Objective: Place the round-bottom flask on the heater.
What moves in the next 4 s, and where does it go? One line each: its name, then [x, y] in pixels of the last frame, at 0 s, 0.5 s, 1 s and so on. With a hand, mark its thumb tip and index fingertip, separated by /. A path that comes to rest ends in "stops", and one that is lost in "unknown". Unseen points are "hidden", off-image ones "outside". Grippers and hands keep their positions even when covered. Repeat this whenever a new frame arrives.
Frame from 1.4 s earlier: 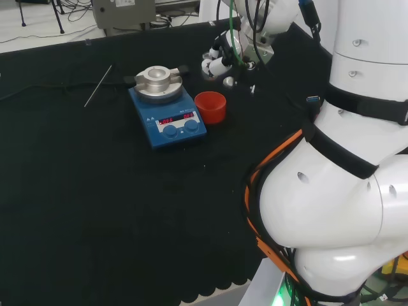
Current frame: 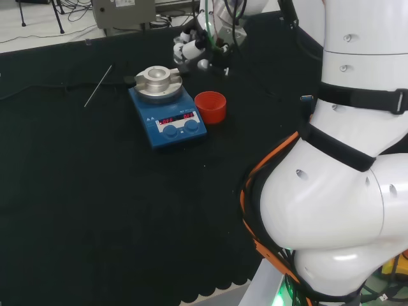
glass round-bottom flask: [182, 58] [165, 58] [160, 61] [157, 63] [156, 65] [155, 68] stops
five-fingered robot hand: [177, 50]/[182, 41] [162, 52]/[166, 43] [157, 56]/[161, 47] [154, 58]/[159, 49] [154, 61]/[158, 53] [154, 64]/[157, 56] [153, 63]/[157, 54] [151, 58]/[158, 44] [150, 52]/[159, 33]

